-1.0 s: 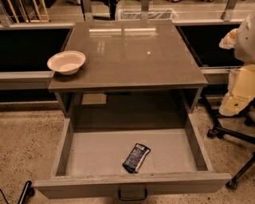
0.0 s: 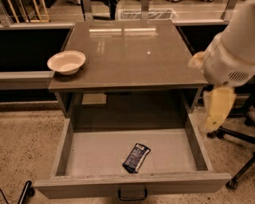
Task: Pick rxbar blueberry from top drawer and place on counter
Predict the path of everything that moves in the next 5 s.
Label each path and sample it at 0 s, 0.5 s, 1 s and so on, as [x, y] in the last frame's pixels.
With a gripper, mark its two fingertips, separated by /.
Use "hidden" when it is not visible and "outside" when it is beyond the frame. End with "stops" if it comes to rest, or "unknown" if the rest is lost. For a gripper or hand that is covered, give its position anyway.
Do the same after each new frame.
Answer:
robot gripper with yellow fingers: [189, 65]/[208, 130] [177, 79]/[200, 141] [165, 94]/[192, 152] [151, 107]/[183, 159] [135, 116]/[172, 160] [131, 119]/[170, 159] [126, 124]/[166, 157] [120, 130]/[162, 155] [114, 136]/[158, 153] [112, 139]/[156, 157] [115, 143]/[151, 159]

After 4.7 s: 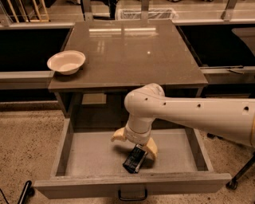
dark blue snack bar: [136, 158] [134, 158] [132, 158] [130, 154] [128, 144] [126, 131] [125, 115] [126, 101] [128, 87] [131, 76] [137, 74]
robot gripper with yellow fingers: [112, 140]/[155, 159] [116, 144]/[149, 159] [121, 148]/[144, 159] [123, 147]/[139, 156] [122, 138]/[137, 146] [120, 126]/[135, 134] [118, 110]/[134, 119] [119, 95]/[134, 105] [124, 81]/[135, 93] [129, 70]/[138, 83] [137, 68]/[142, 81]

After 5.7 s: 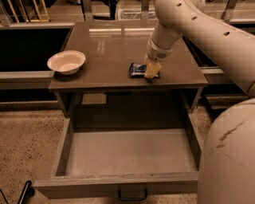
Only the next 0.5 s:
robot gripper with yellow fingers: [147, 66]/[149, 77] [146, 58]/[150, 84]

